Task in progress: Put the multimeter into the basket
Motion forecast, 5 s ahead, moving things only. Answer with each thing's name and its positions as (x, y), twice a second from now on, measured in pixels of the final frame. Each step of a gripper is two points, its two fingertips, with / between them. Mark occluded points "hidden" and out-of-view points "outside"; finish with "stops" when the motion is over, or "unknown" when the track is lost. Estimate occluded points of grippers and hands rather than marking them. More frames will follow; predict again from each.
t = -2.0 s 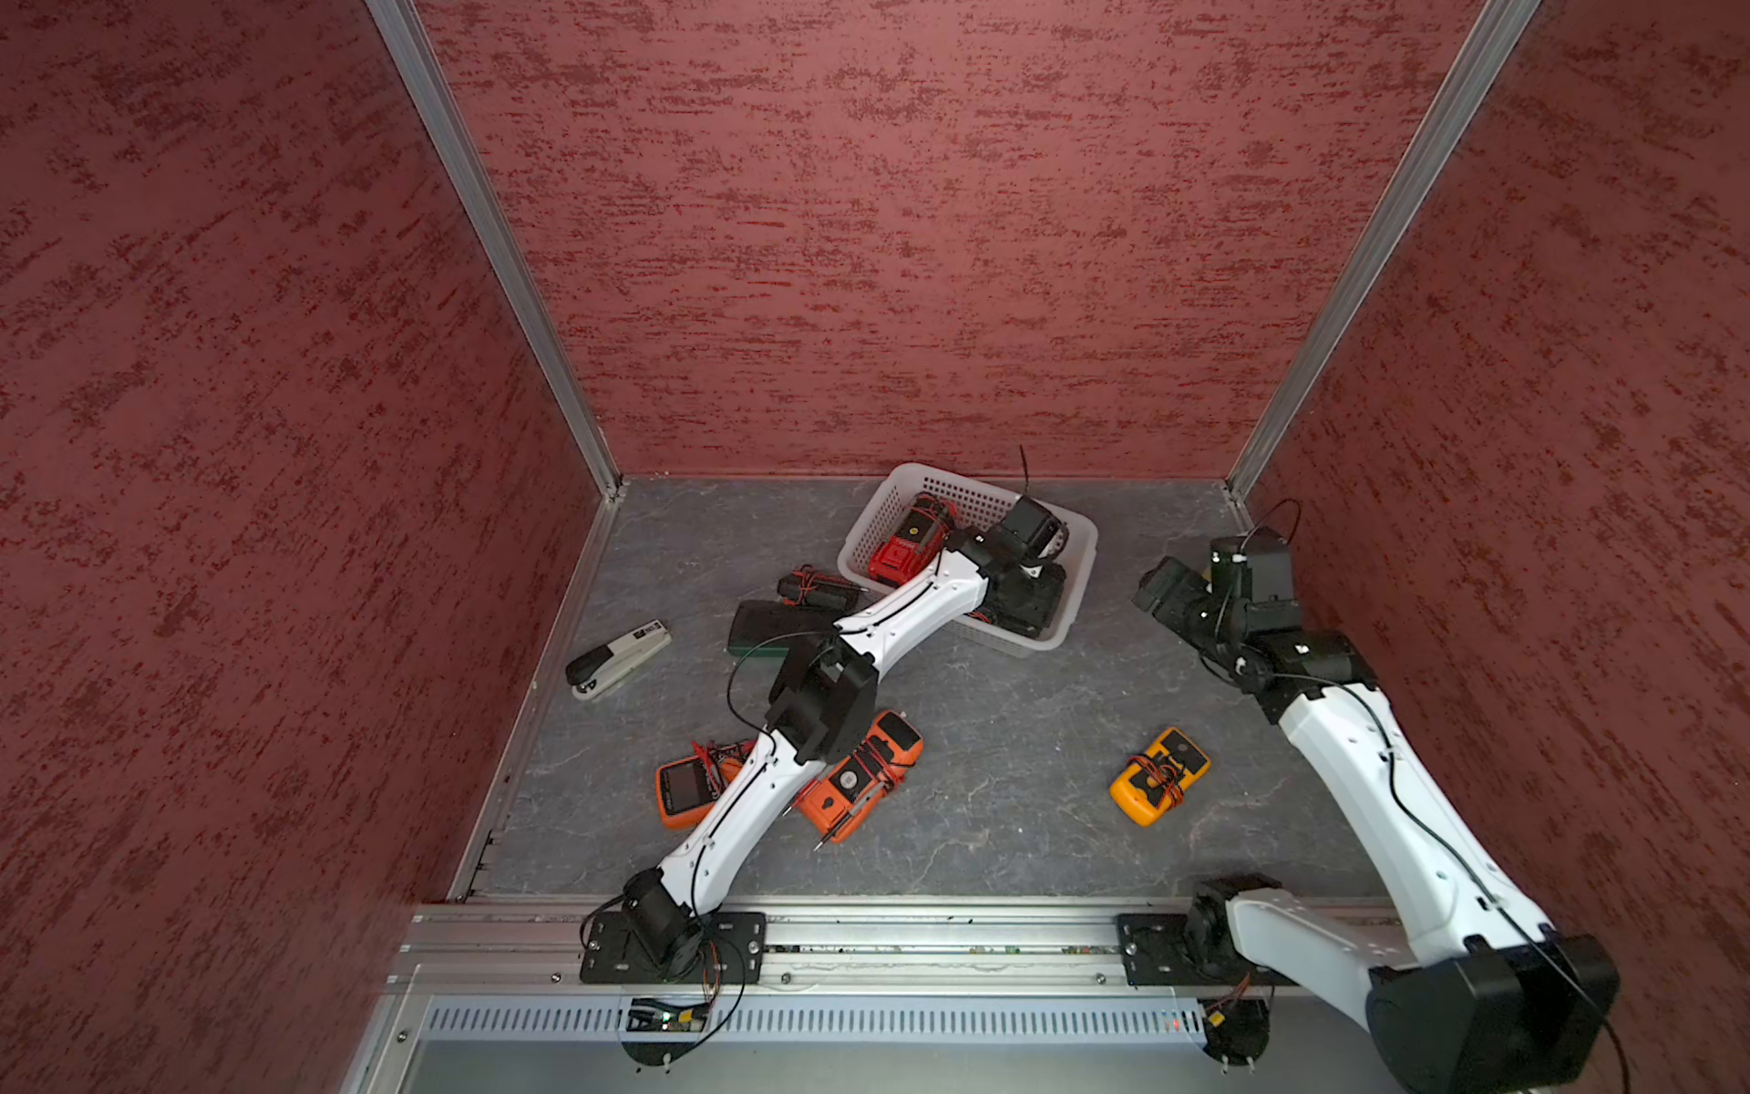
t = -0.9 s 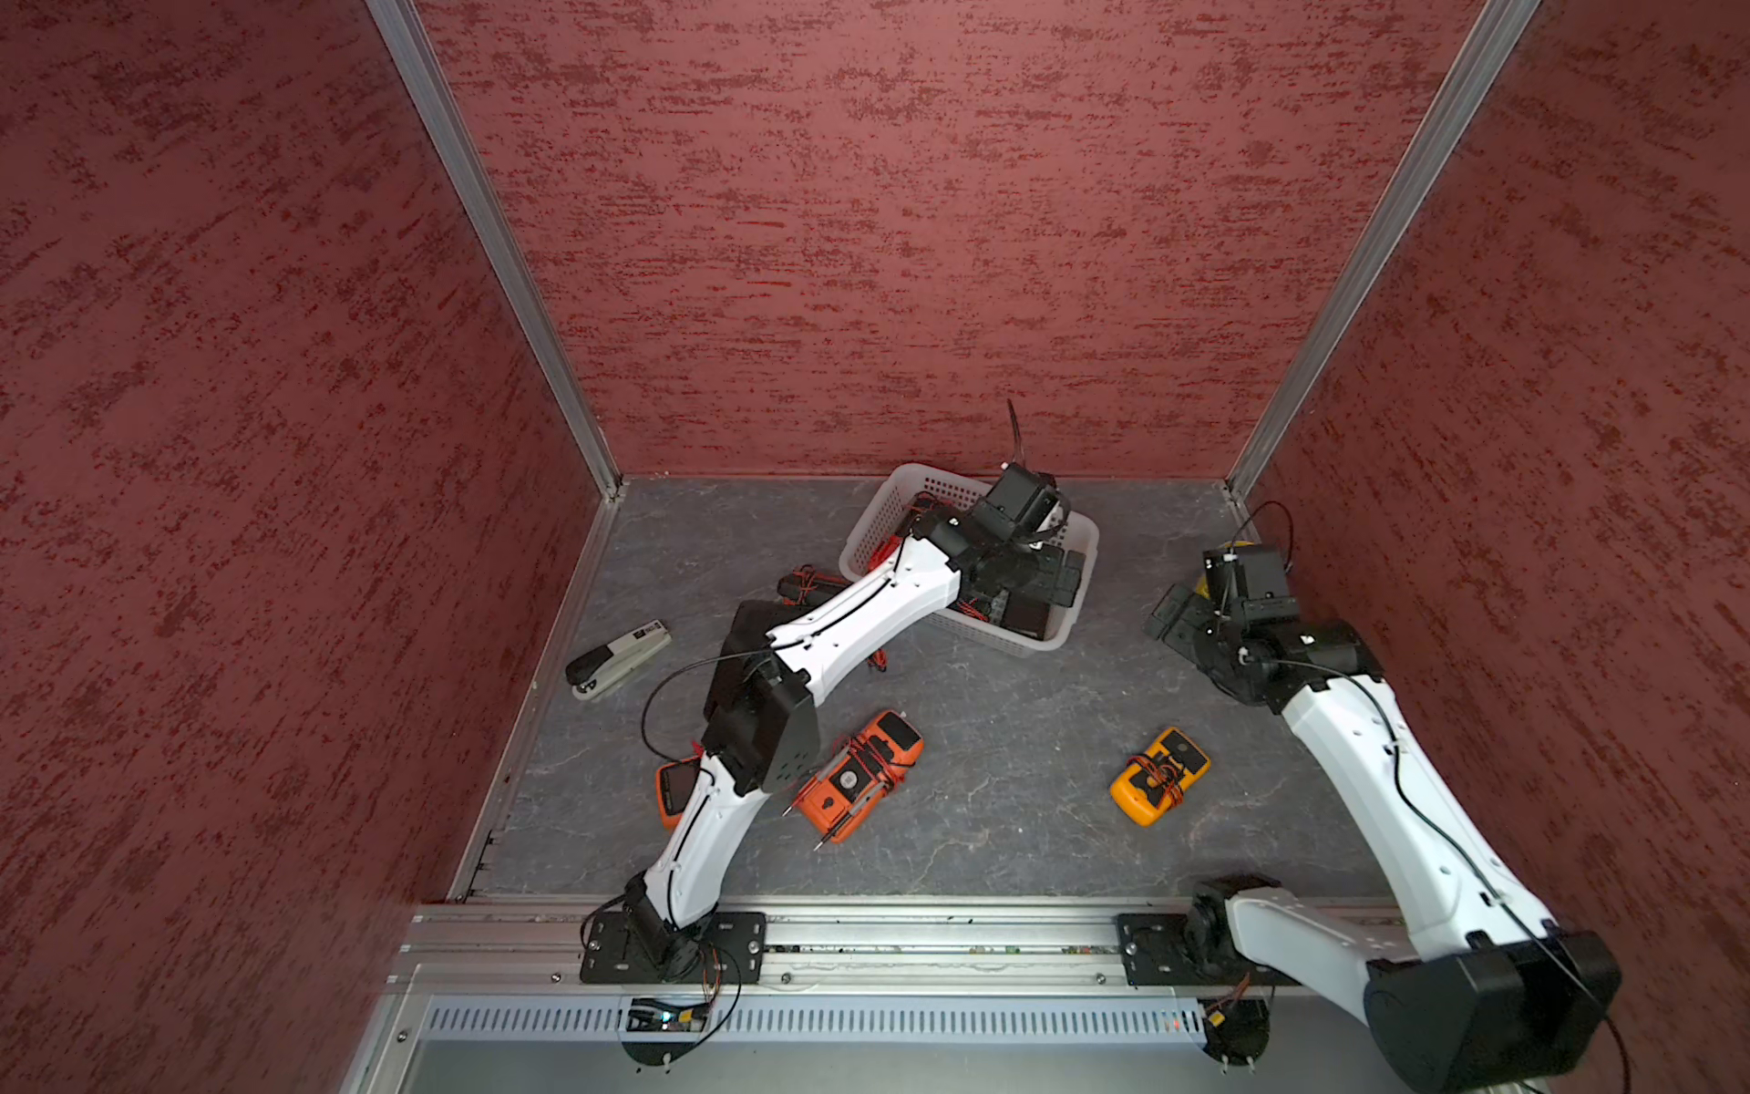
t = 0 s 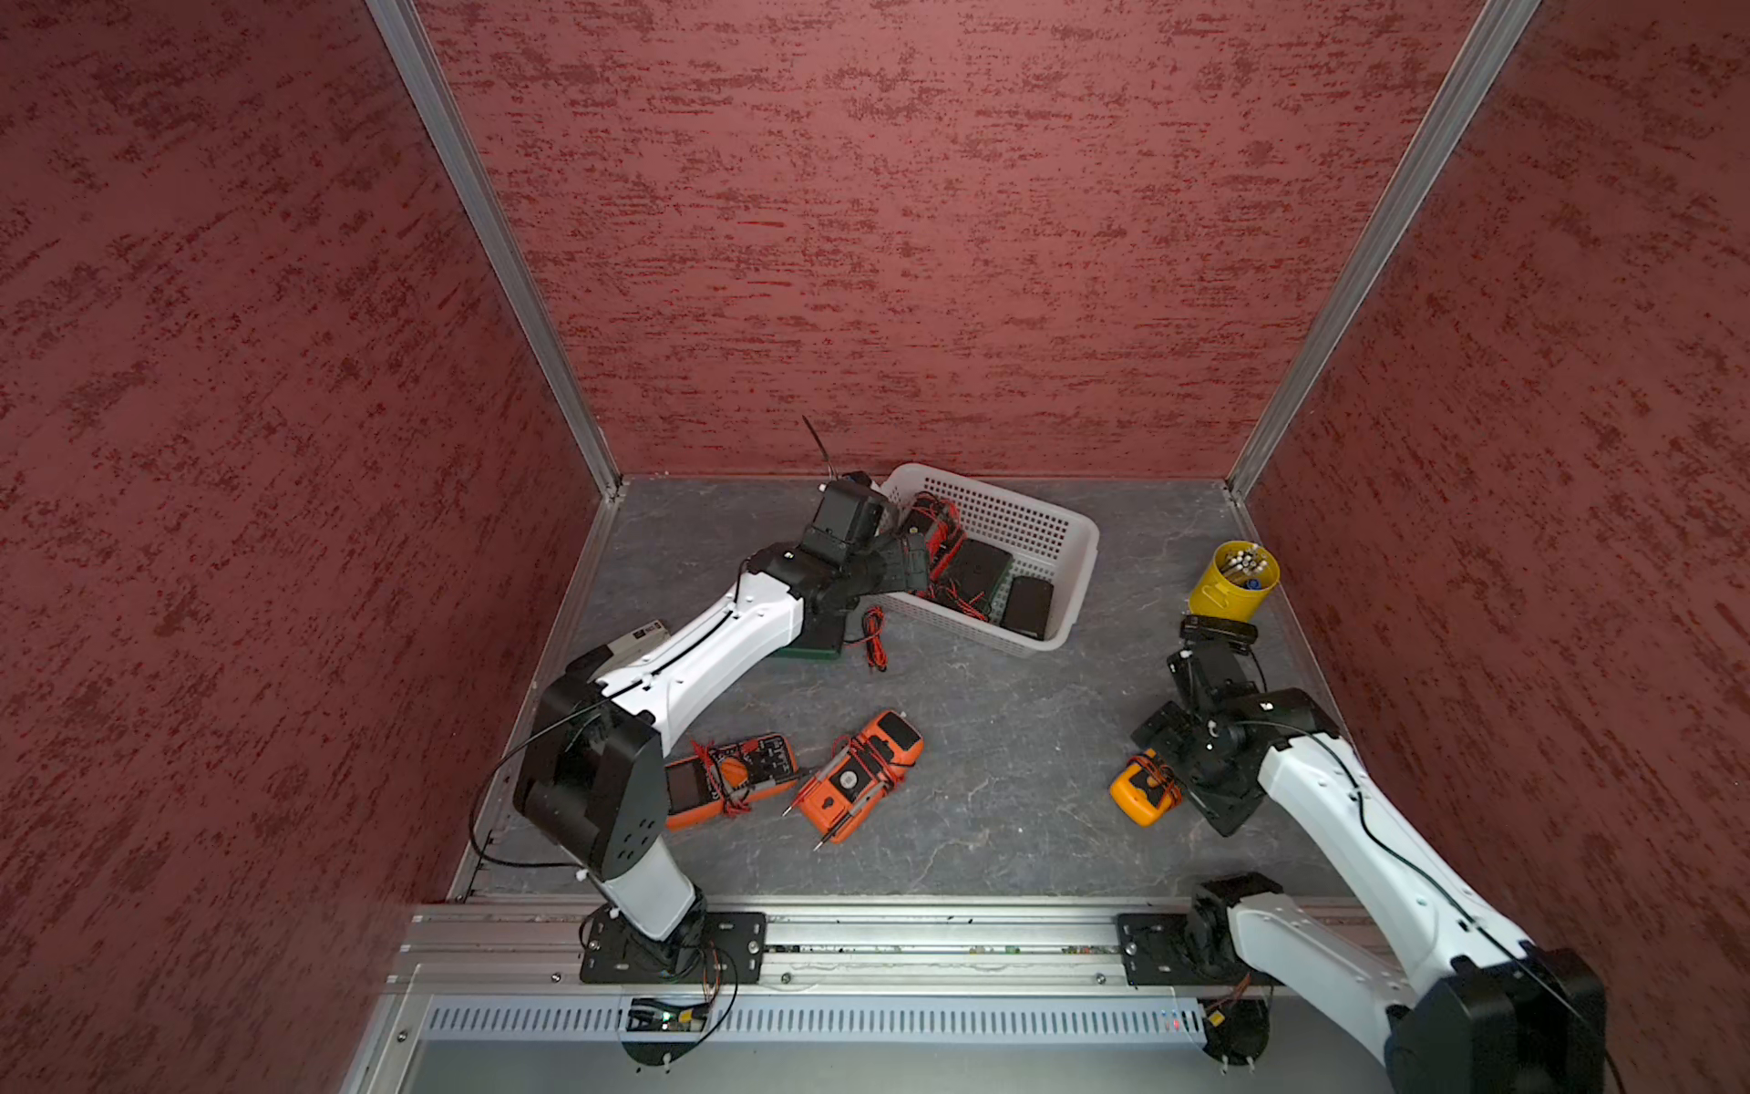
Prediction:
yellow multimeter: (1159, 774) (1159, 774) (1155, 770) (1150, 765) (1132, 698) (1105, 590) (1059, 545) (1023, 542) (1005, 565) (1005, 560) (984, 572)
robot's left gripper: (865, 566)/(928, 558) (845, 554)/(903, 539) (842, 562)/(899, 545) (840, 564)/(898, 547) (836, 568)/(893, 551) (829, 571)/(888, 554) (822, 573)/(882, 556) (811, 576)/(871, 558) stops
robot's right gripper: (1147, 748)/(1206, 810) (1125, 757)/(1181, 817) (1118, 755)/(1173, 811) (1125, 762)/(1164, 794) (1122, 690)/(1168, 719) (1087, 589)/(1135, 601) (1035, 564)/(1078, 555) (1003, 562)/(1039, 546) (995, 584)/(1030, 567) (986, 563)/(1029, 568) (964, 567)/(1004, 582)

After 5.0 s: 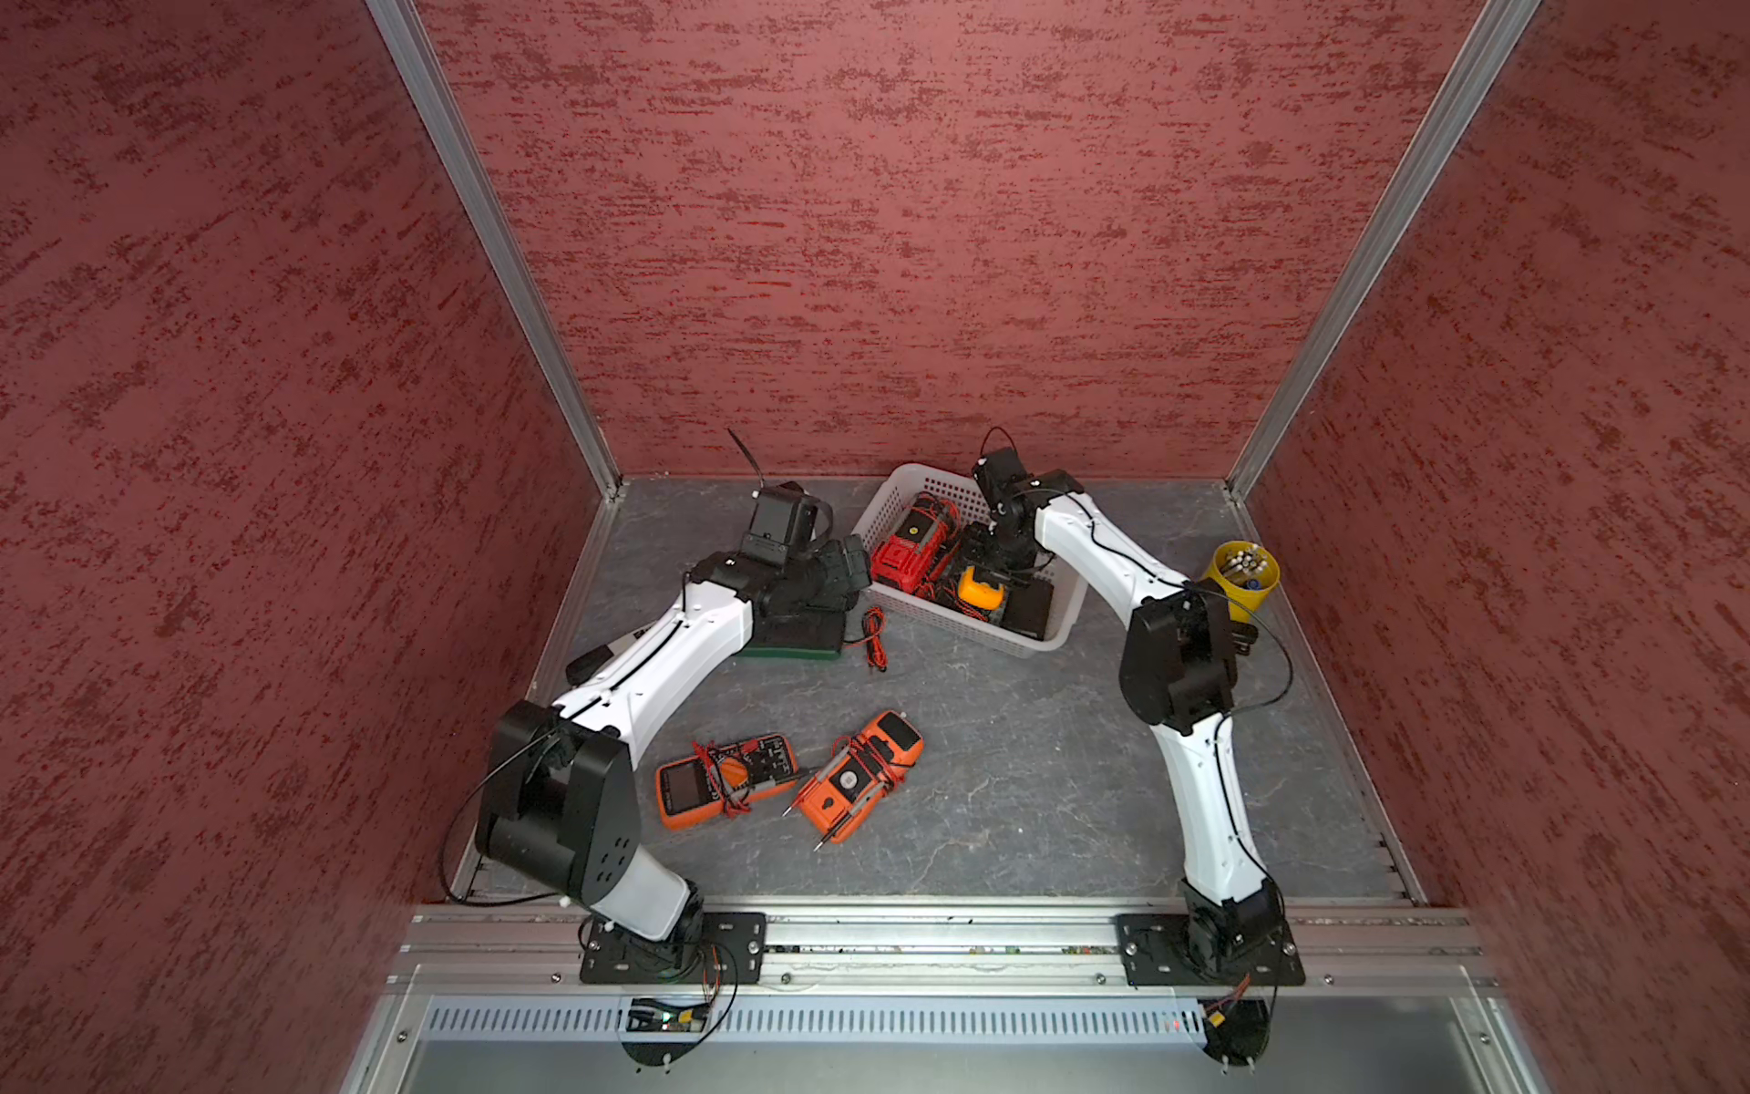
slim orange multimeter: (859, 777) (859, 777) (859, 777) (859, 777) (859, 777) (859, 777) (859, 777) (859, 778) (860, 777) (890, 718) (935, 640)
robot's left gripper: (806, 578)/(867, 561) (804, 584)/(864, 568) (804, 584)/(864, 568) (803, 585)/(864, 568) (798, 606)/(861, 594) (836, 698)/(902, 715) (822, 757)/(887, 782) (824, 767)/(886, 796) (830, 771)/(884, 800) (851, 730)/(903, 757) (915, 618)/(969, 642)
robot's right gripper: (964, 567)/(1004, 582) (943, 565)/(995, 592) (943, 559)/(991, 586) (937, 570)/(976, 595) (924, 567)/(966, 591) (959, 545)/(1017, 570) (1049, 536)/(1112, 568) (1054, 532)/(1116, 564) (1049, 535)/(1111, 566) (1056, 532)/(1120, 562) (1125, 542)/(1186, 583)

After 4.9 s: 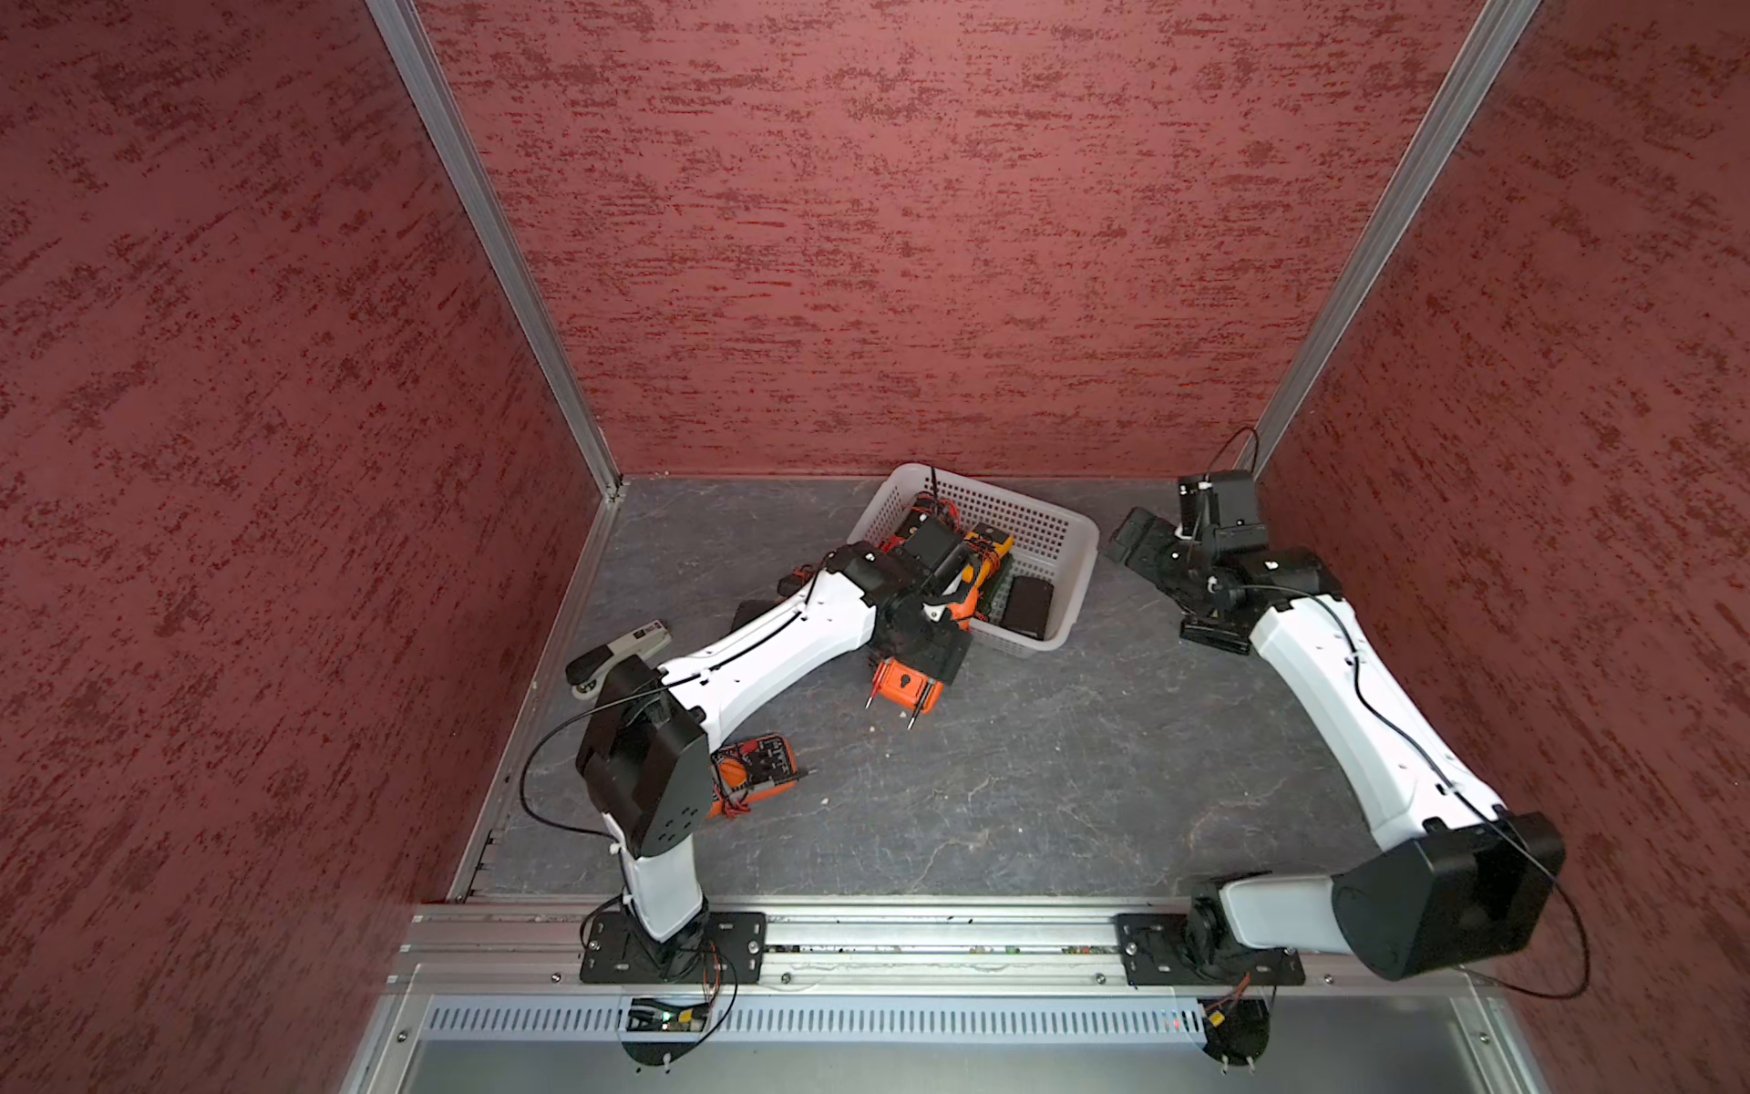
slim orange multimeter: (924, 651) (977, 596) (1028, 544) (1049, 561) (1039, 577) stops
robot's left gripper: (898, 642)/(952, 667) (979, 542)/(1031, 564) (1008, 537)/(1057, 558) (1024, 553)/(1074, 576) (1012, 567)/(1062, 588) (1016, 565)/(1074, 588) (1014, 564)/(1072, 585) (904, 522)/(973, 531) (709, 740)/(766, 685) (695, 847)/(711, 767) (703, 784)/(735, 717)
robot's right gripper: (1113, 537)/(1175, 575) (1138, 563)/(1198, 607) (1137, 561)/(1197, 605) (1132, 562)/(1190, 605) (1125, 567)/(1183, 609) (1125, 566)/(1182, 609) (1121, 563)/(1179, 605) (1122, 546)/(1180, 587) (1111, 553)/(1170, 591) (1105, 553)/(1163, 590) (1101, 547)/(1156, 585)

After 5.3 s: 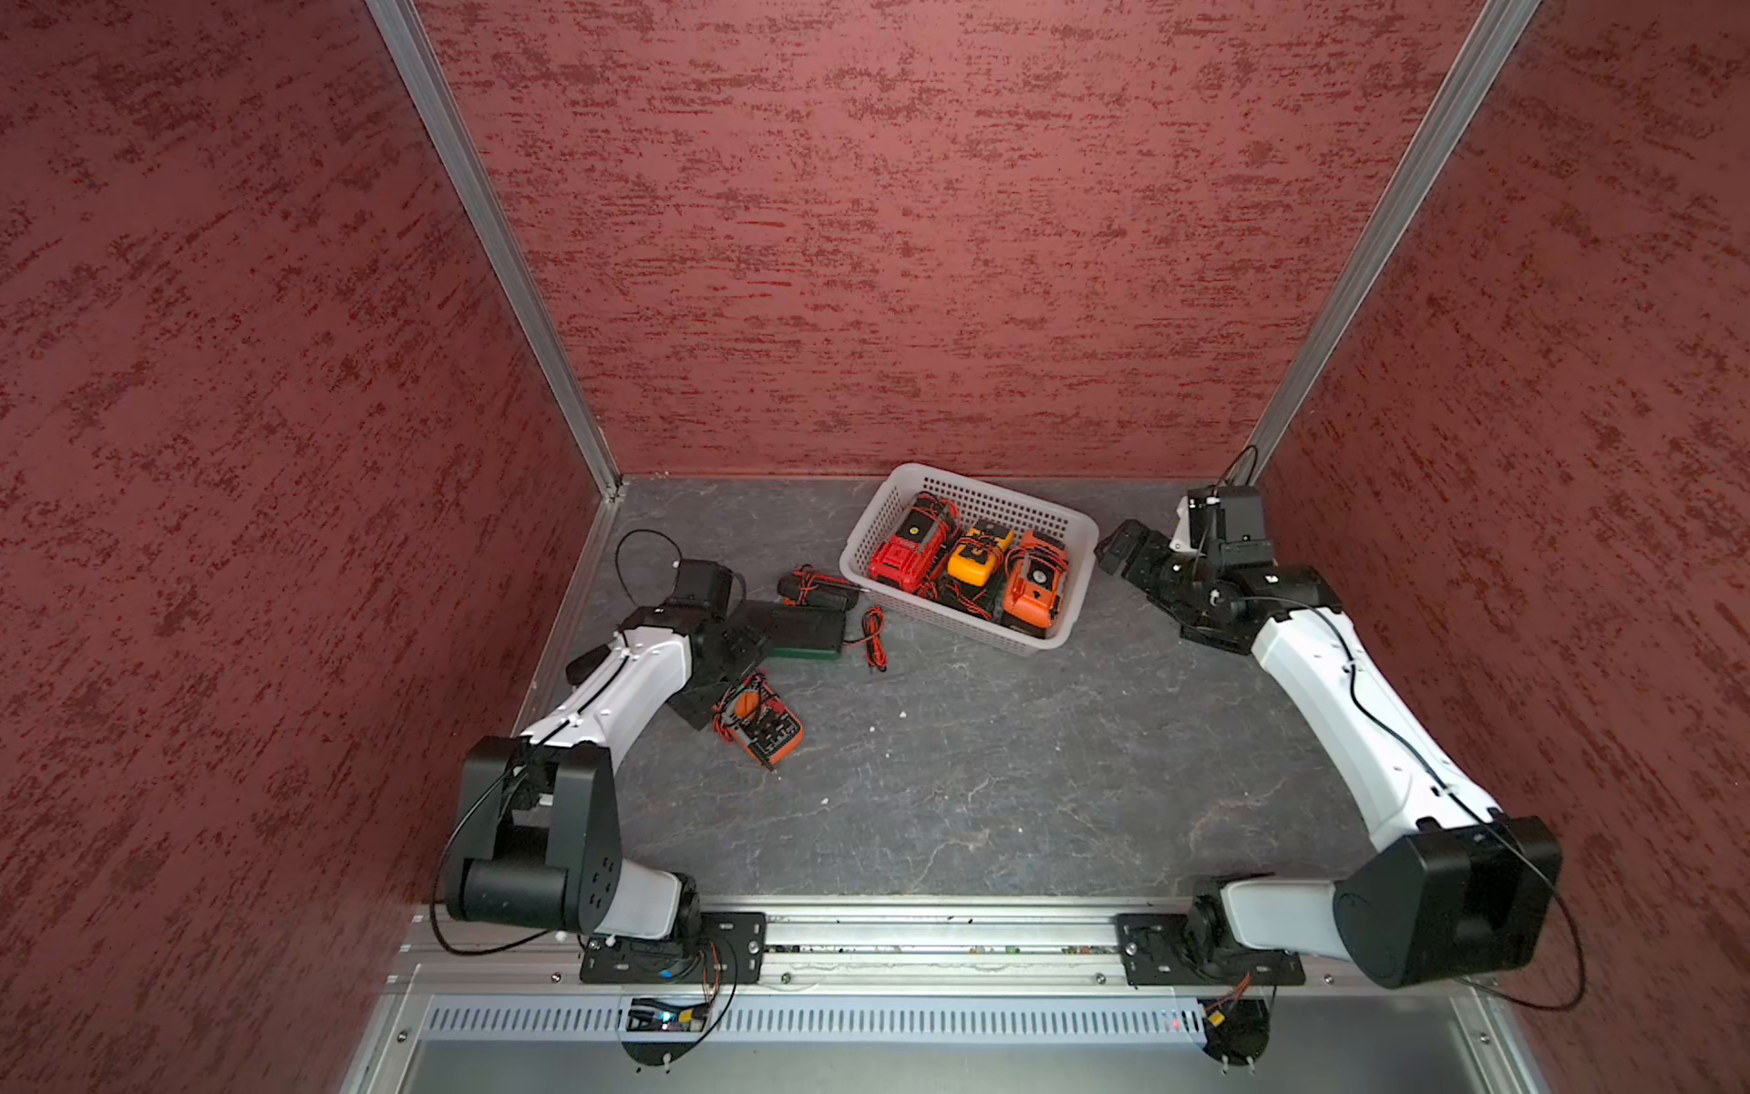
orange multimeter with dark face: (747, 711) (742, 716) (738, 718) (738, 717) (746, 704) (782, 642) (819, 580) (860, 518) (894, 499) (909, 509) (918, 516)
robot's left gripper: (712, 708)/(759, 657) (720, 720)/(778, 680) (700, 741)/(756, 695) (710, 739)/(751, 682) (713, 744)/(751, 689) (703, 743)/(739, 694) (713, 638)/(767, 603) (838, 502)/(893, 503) (879, 488)/(925, 506) (905, 499)/(946, 519) (909, 496)/(955, 520)

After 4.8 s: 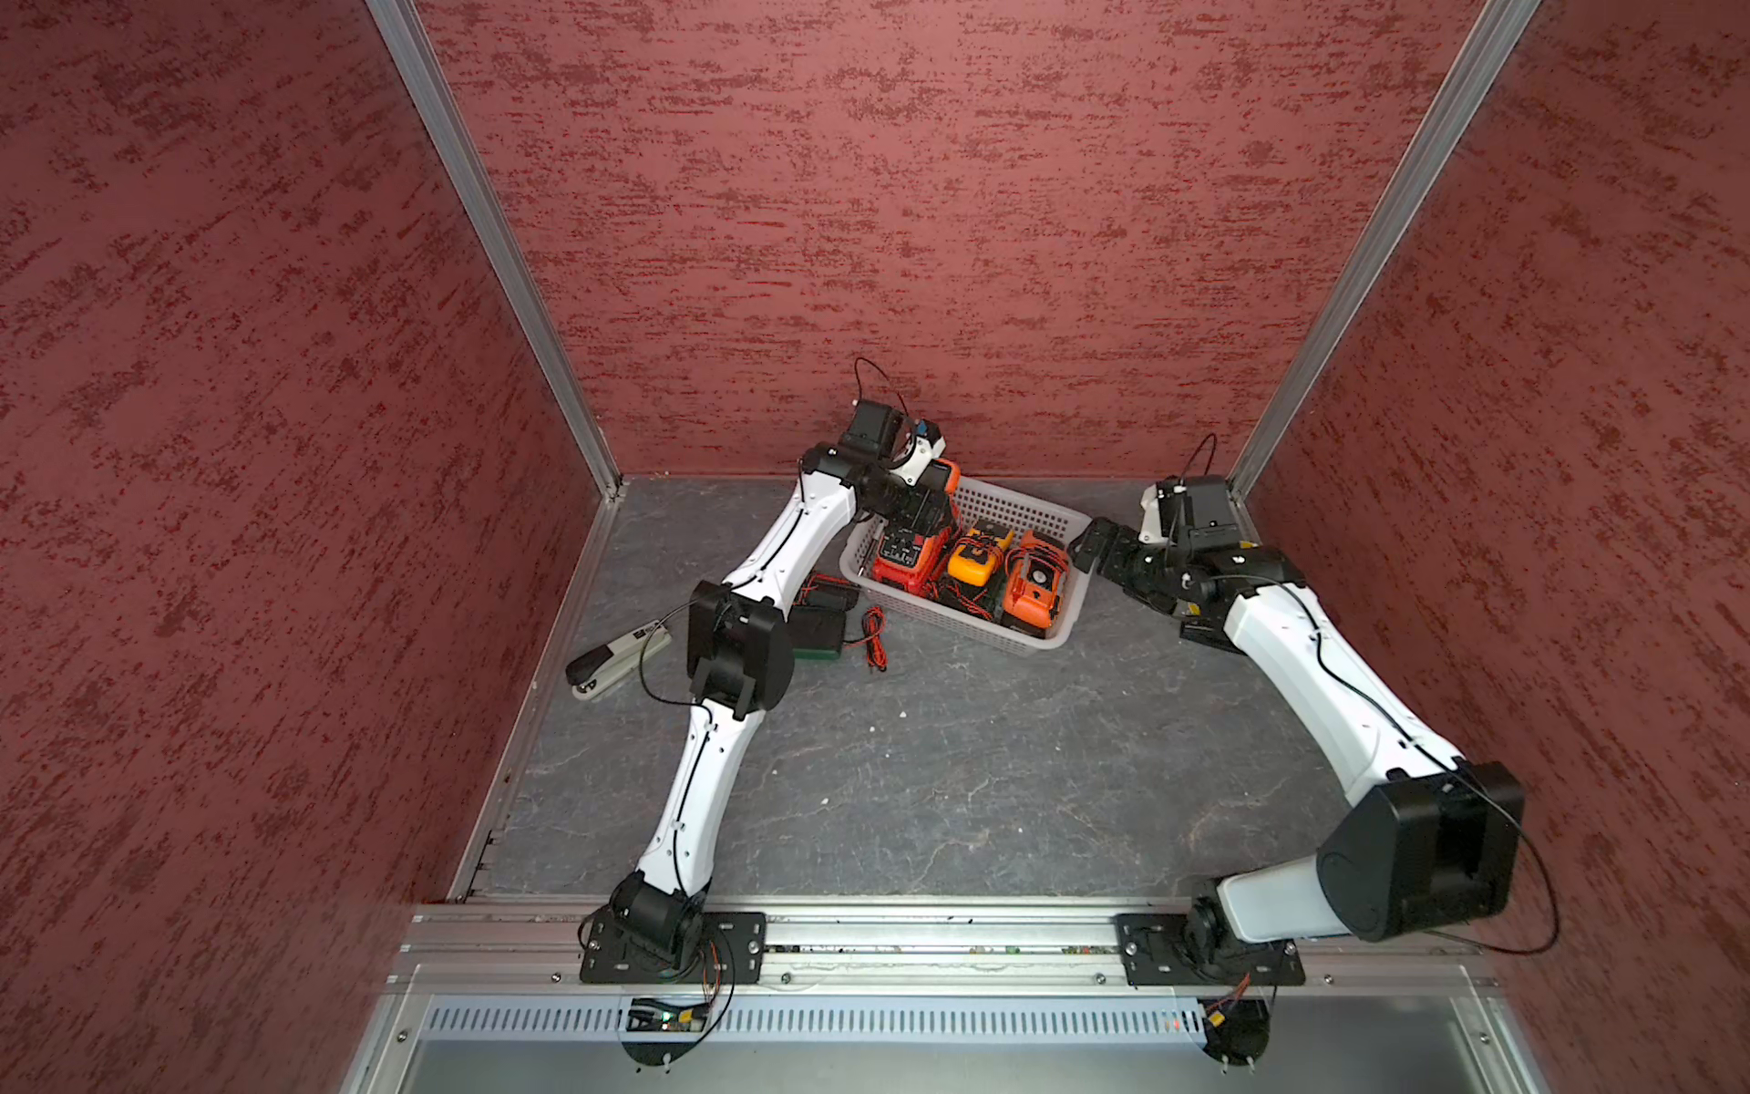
small black multimeter wrapped in red leads: (818, 588) (818, 588) (818, 588) (818, 588) (818, 588) (820, 597) (842, 623) (877, 651) (894, 670) (925, 684) (954, 684)
dark green multimeter: (787, 629) (787, 629) (787, 629) (787, 629) (787, 629) (787, 640) (785, 665) (782, 679) stops
bundle of red test leads: (875, 640) (875, 640) (875, 640) (875, 640) (875, 640) (876, 650) (873, 684) (864, 719) stops
robot's left gripper: (908, 500)/(950, 520) (913, 492)/(960, 517) (905, 470)/(957, 491) (798, 478)/(858, 468) (759, 539)/(795, 516) (805, 553)/(832, 536) (817, 602)/(844, 585) (845, 642)/(867, 627) (865, 664)/(887, 650) (902, 680)/(921, 671) (944, 687)/(963, 680)
robot's right gripper: (1070, 548)/(1127, 578) (1066, 552)/(1123, 582) (1066, 541)/(1124, 569) (1037, 536)/(1098, 556) (1017, 532)/(1080, 547) (1014, 538)/(1078, 552) (1012, 542)/(1076, 556) (946, 590)/(1007, 579) (917, 642)/(979, 636) (950, 674)/(1015, 685) (1011, 676)/(1080, 696)

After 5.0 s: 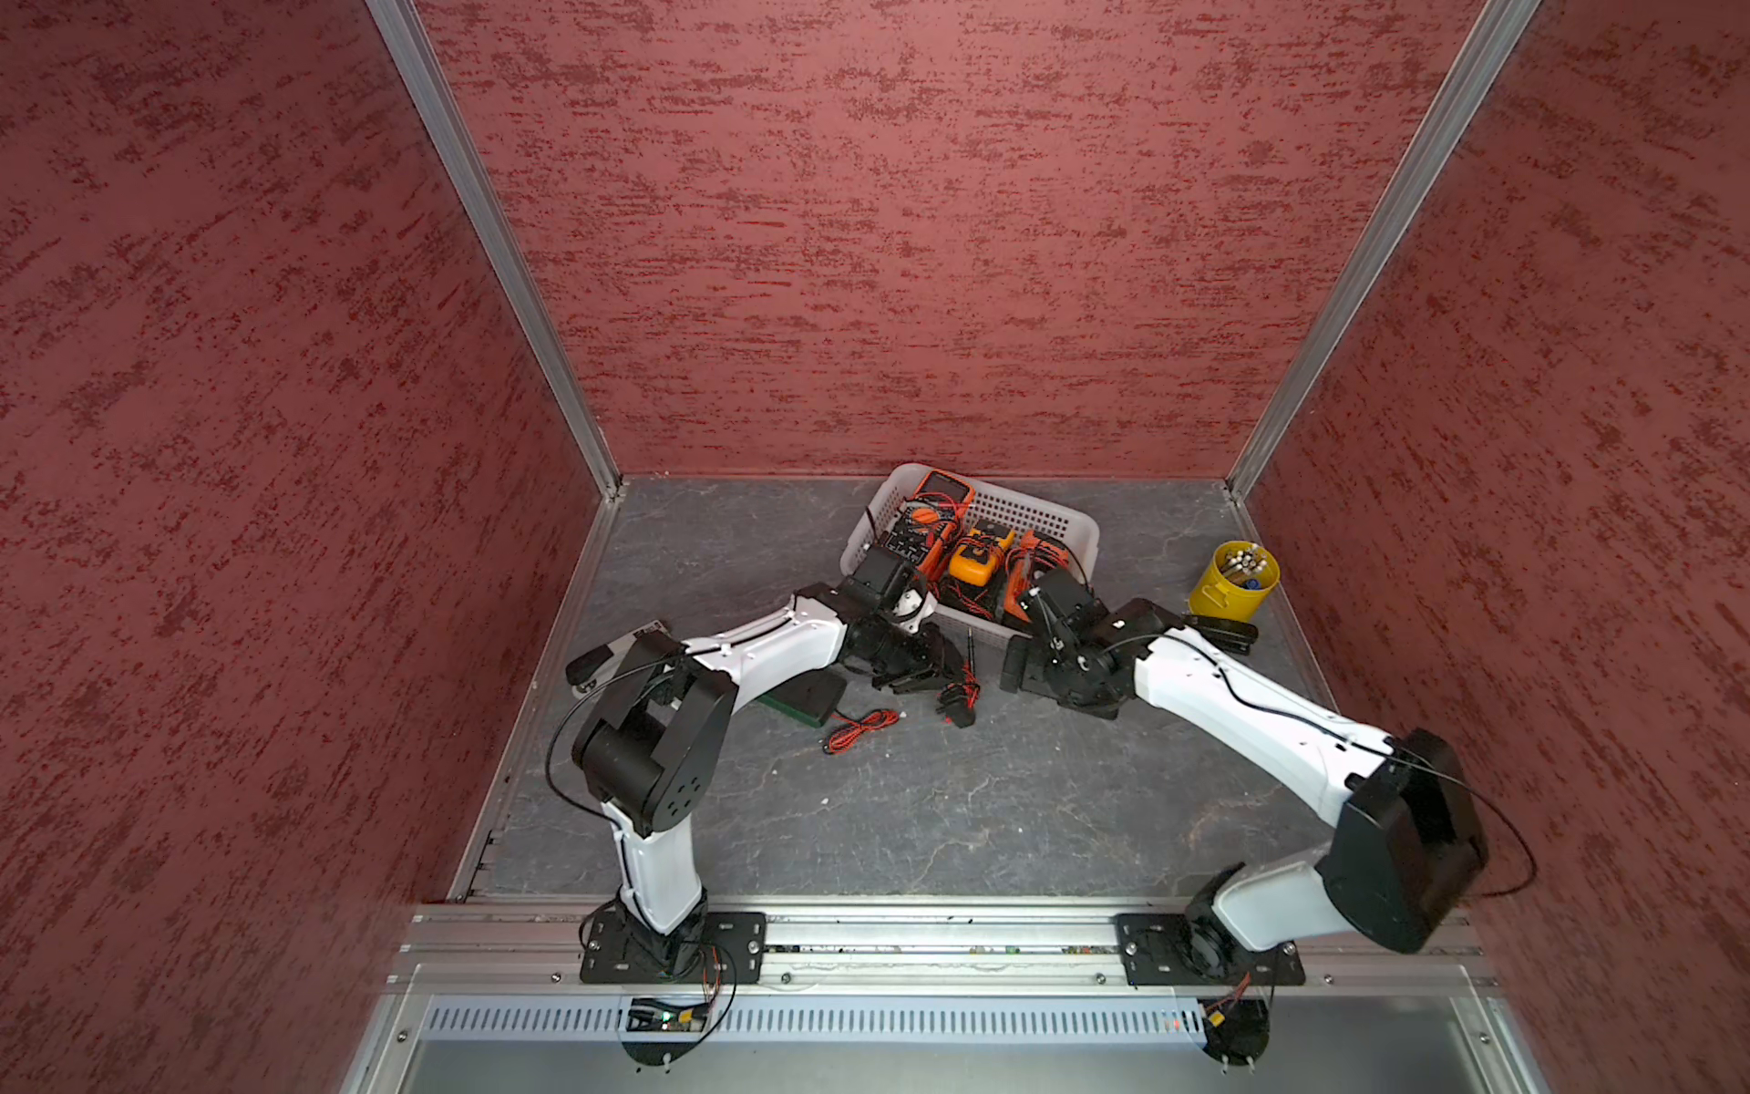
small black multimeter wrapped in red leads: (954, 684) (967, 686) (935, 719) (935, 719) (935, 719) (937, 704) (956, 648) (1013, 566) (1037, 549) stops
robot's left gripper: (944, 687)/(963, 680) (982, 667)/(1004, 663) (958, 652)/(976, 647) (826, 655)/(850, 638) (741, 689)/(788, 639) (727, 694)/(773, 642) (712, 690)/(759, 639) (706, 670)/(759, 624) stops
robot's right gripper: (1011, 676)/(1080, 696) (1033, 677)/(1095, 691) (987, 692)/(1039, 670) (938, 712)/(989, 683) (911, 739)/(959, 702) (922, 738)/(951, 711) (930, 639)/(972, 612) (990, 572)/(1039, 573) (1019, 556)/(1064, 565) (1030, 563)/(1074, 574) (1022, 557)/(1084, 572)

